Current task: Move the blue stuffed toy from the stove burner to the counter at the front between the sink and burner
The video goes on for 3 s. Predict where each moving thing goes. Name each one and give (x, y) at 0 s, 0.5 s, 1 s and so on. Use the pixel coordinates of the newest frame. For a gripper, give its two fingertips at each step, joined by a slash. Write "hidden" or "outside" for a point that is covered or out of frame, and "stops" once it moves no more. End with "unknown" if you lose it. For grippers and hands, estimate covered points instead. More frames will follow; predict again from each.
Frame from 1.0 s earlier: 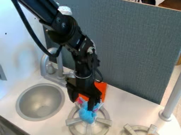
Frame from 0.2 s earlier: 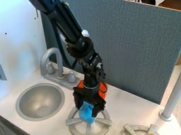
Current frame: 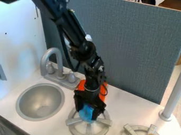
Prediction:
blue stuffed toy: (88, 111) (89, 113) (85, 107) (62, 114) (49, 119) (51, 121) (53, 122)
black robot gripper: (78, 112)/(94, 120) (81, 118)/(92, 123) (76, 113)/(86, 118) (52, 119)/(62, 125) (39, 120)/(49, 126) (41, 113)/(54, 120) (43, 107)/(59, 113)

